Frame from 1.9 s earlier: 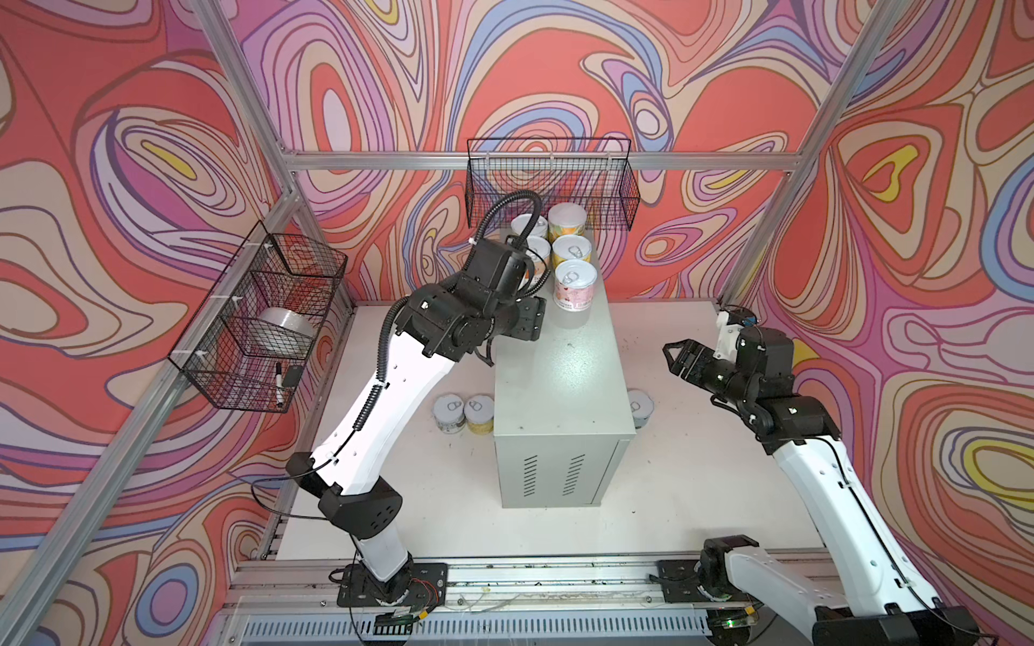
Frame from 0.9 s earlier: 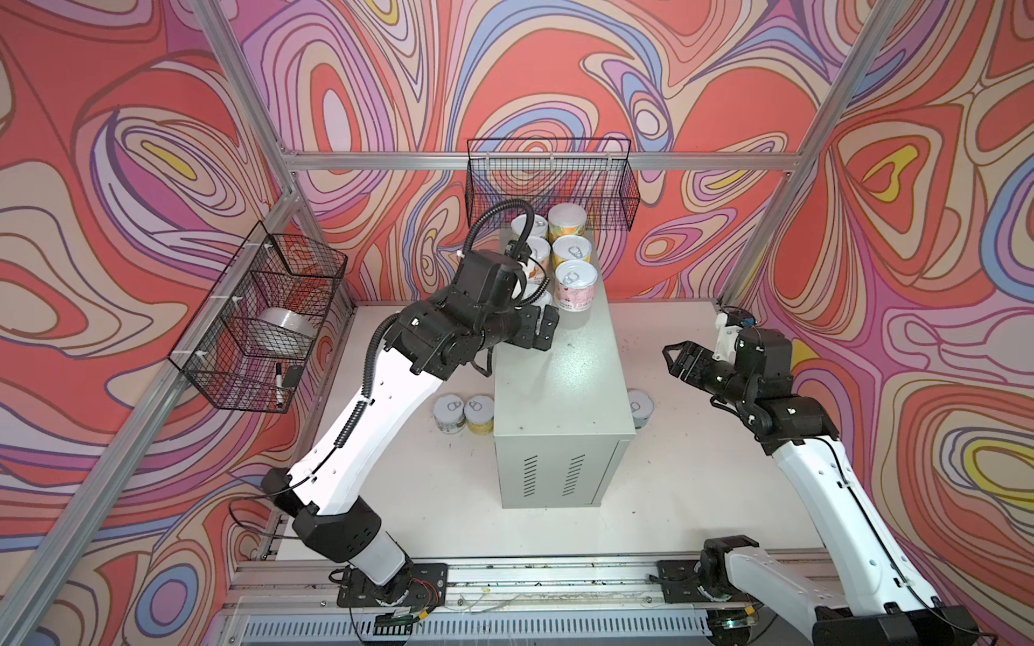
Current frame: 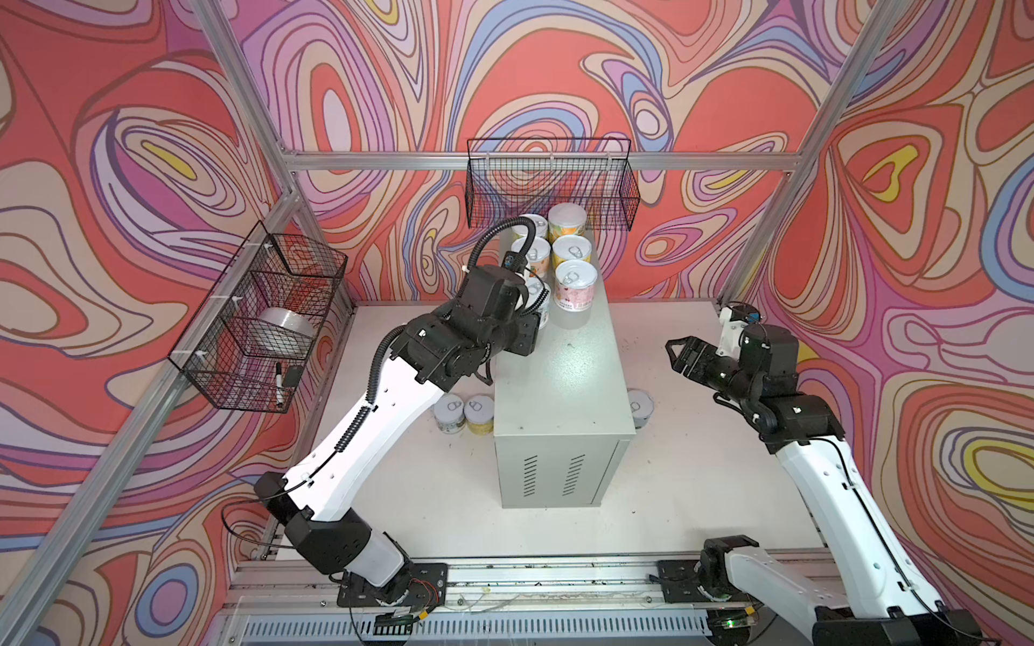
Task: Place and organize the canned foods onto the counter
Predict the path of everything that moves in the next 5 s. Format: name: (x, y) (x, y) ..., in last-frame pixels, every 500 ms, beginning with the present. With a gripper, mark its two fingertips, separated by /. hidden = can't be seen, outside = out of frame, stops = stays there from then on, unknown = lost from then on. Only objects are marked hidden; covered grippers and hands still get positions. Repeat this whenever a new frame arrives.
robot's left gripper: (508, 313)/(537, 321) (508, 305)/(536, 312) (514, 302)/(539, 308) (505, 299)/(549, 310) (440, 322)/(494, 330) (409, 374)/(458, 368) (421, 403)/(466, 395) (433, 416)/(474, 407) stops
robot's right gripper: (668, 344)/(695, 356) (667, 344)/(694, 356) (665, 344)/(692, 356) (666, 343)/(695, 355) (664, 365)/(693, 377) (652, 385)/(682, 398) (644, 403)/(674, 417) (639, 409)/(672, 424) (635, 414)/(662, 426) (625, 417)/(654, 427) (627, 403)/(658, 413)

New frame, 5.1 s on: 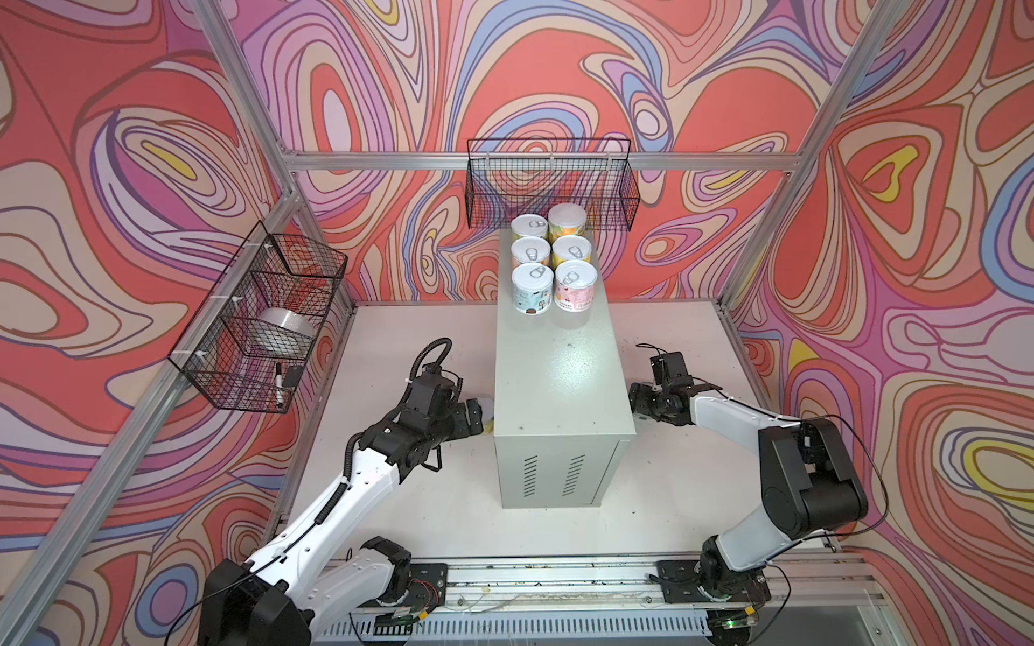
light blue can: (638, 407) (640, 402) (640, 402) (643, 405) (666, 385) (666, 339) (617, 331) (590, 331) (584, 327) stops
robot's right gripper: (629, 401)/(660, 410) (627, 393)/(658, 402) (627, 399)/(656, 407) (631, 402)/(658, 409) (651, 379)/(681, 387) (663, 329)/(698, 337) (602, 327)/(639, 323) (576, 331)/(612, 323) (559, 325)/(601, 315) (556, 313)/(601, 302) (594, 317)/(618, 311)

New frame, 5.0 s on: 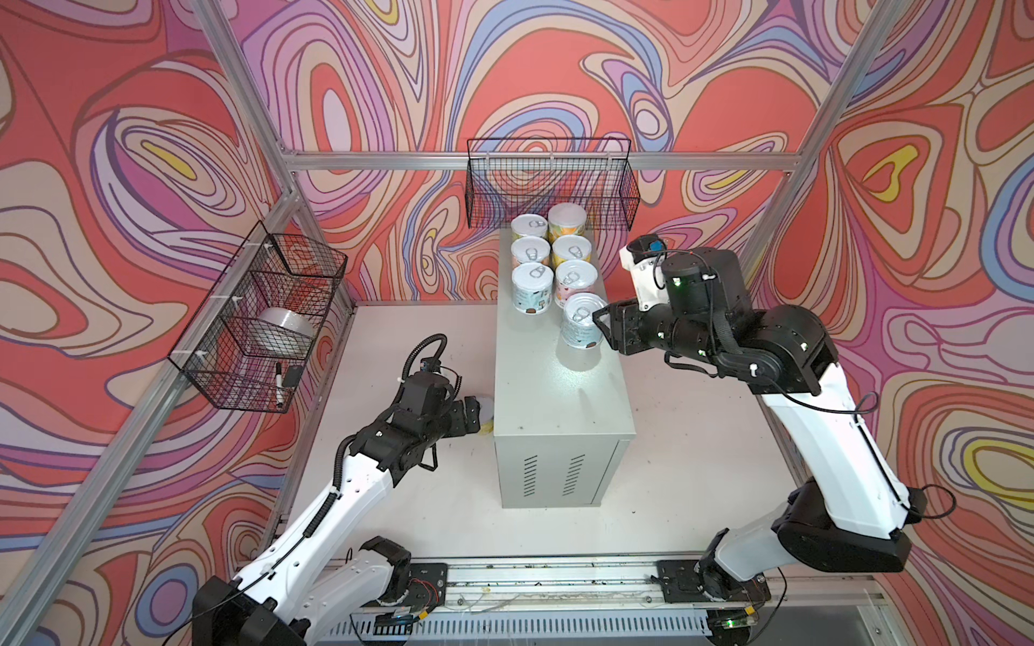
robot's left gripper: (436, 410)/(477, 406) (437, 412)/(477, 408) (438, 413)/(478, 409) (437, 412)/(478, 408) (426, 409)/(468, 402) (423, 425)/(463, 417) (424, 428)/(462, 419) (421, 427)/(457, 416) (427, 414)/(462, 403) stops
robot's right gripper: (594, 317)/(618, 311) (587, 333)/(605, 329) (580, 333)/(598, 329) (587, 329)/(607, 324) (622, 343)/(653, 337) (636, 348)/(666, 348) (639, 347)/(666, 351) (638, 350)/(664, 354) (633, 352)/(659, 355) stops

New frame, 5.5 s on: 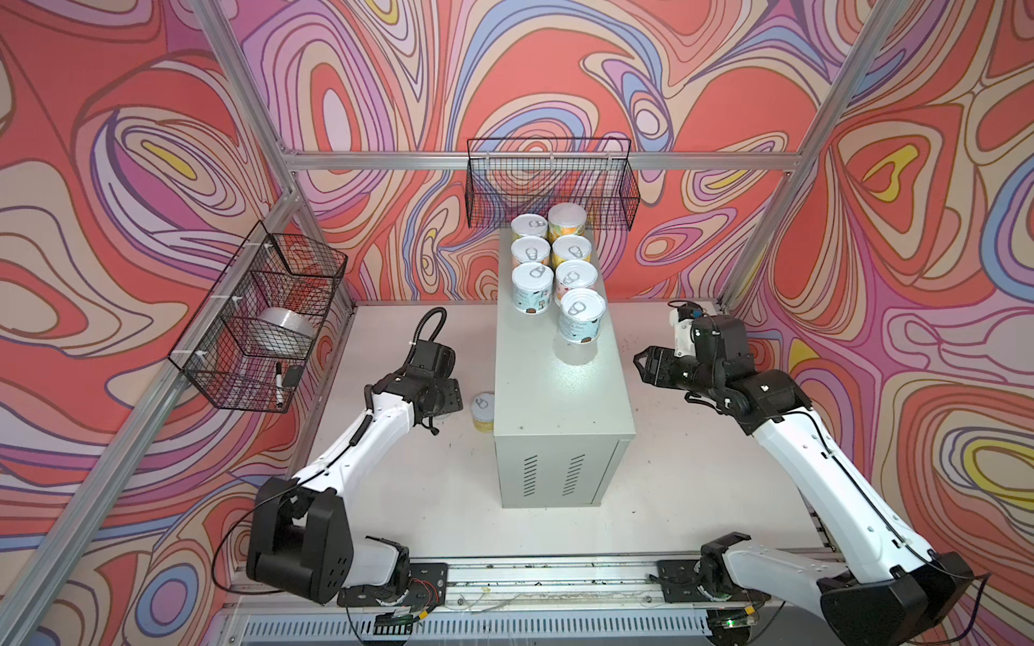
robot's left gripper: (425, 404)/(453, 398) (421, 366)/(456, 365) (471, 331)/(508, 342) (510, 321)/(545, 335) (517, 324)/(551, 339) (516, 313)/(564, 334) (510, 332)/(555, 354) (515, 340)/(544, 353) (510, 335)/(539, 347) stops
robot's right gripper: (635, 359)/(661, 363) (639, 358)/(666, 361) (649, 346)/(677, 349) (648, 345)/(674, 347) (642, 342)/(668, 344) stops

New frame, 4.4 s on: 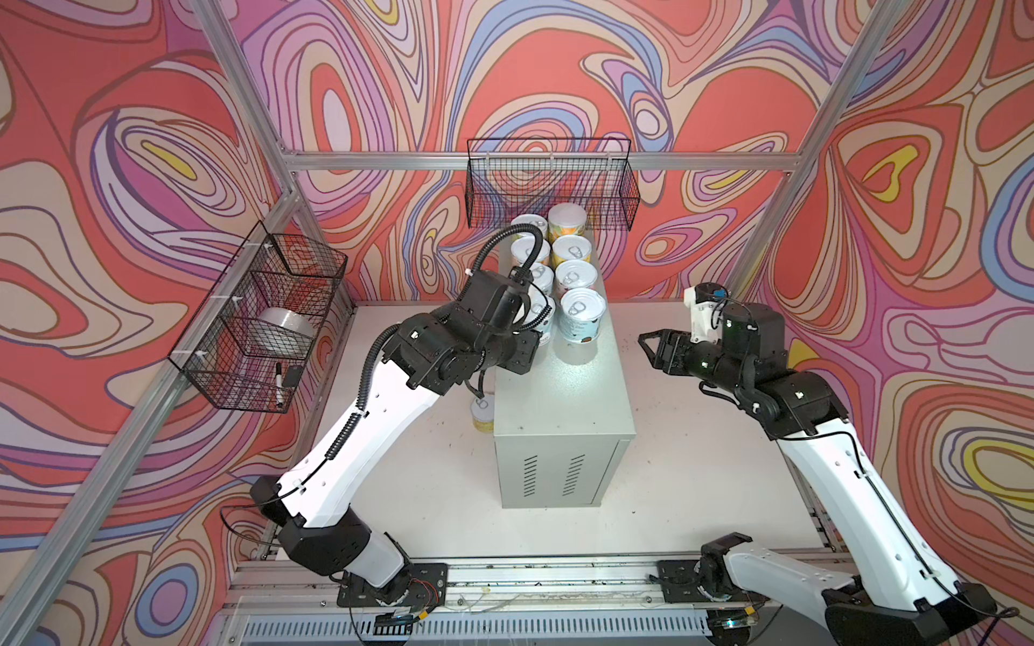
robot's left gripper: (509, 333)/(536, 344) (510, 333)/(537, 342) (482, 339)/(530, 358) (436, 343)/(487, 351) (442, 334)/(491, 341) (419, 361)/(465, 359) (432, 369)/(474, 365) (435, 376)/(474, 370) (438, 379)/(476, 372) (439, 382)/(476, 375) (439, 387)/(476, 380)
robot's right gripper: (640, 338)/(664, 341) (640, 338)/(664, 341) (638, 340)/(664, 344) (624, 367)/(653, 371) (614, 383)/(647, 389) (611, 407)/(642, 411) (599, 424)/(630, 427) (590, 412)/(620, 414) (597, 405)/(630, 407) stops

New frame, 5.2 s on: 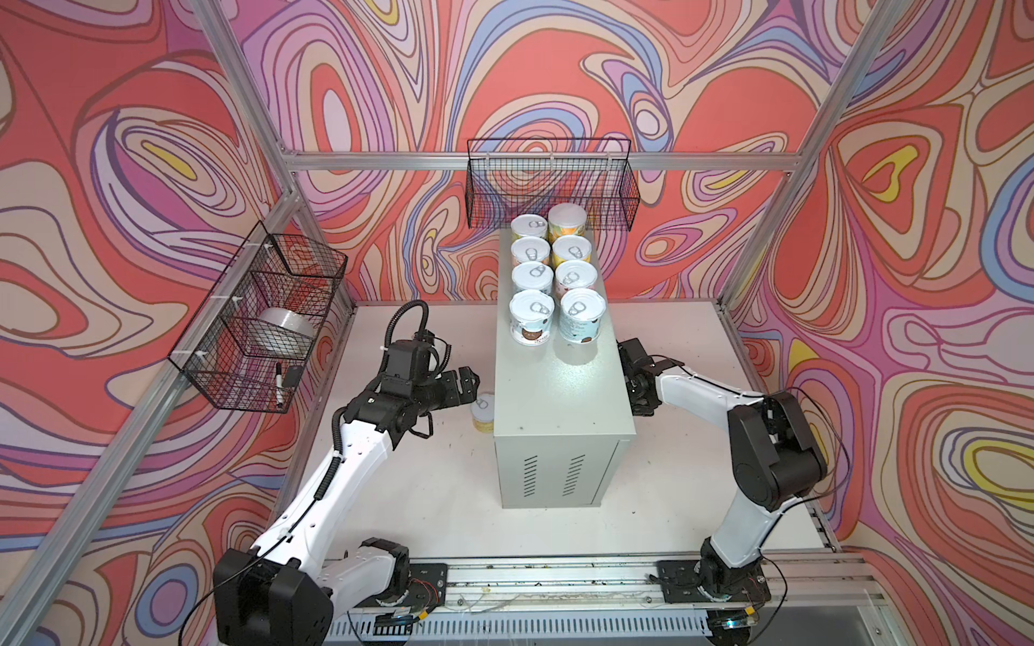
pink and orange label can: hidden (646, 391) (662, 350) (635, 353) (609, 356) (582, 359) (584, 357) stops
robot's right gripper: (602, 407)/(629, 408) (630, 387)/(660, 389) (648, 345)/(684, 341) (591, 359)/(626, 346) (571, 361)/(605, 346) (566, 357)/(601, 341) (563, 352)/(606, 333) (582, 345)/(621, 329) (594, 351)/(614, 343) (594, 346)/(617, 337) (643, 306)/(678, 303)

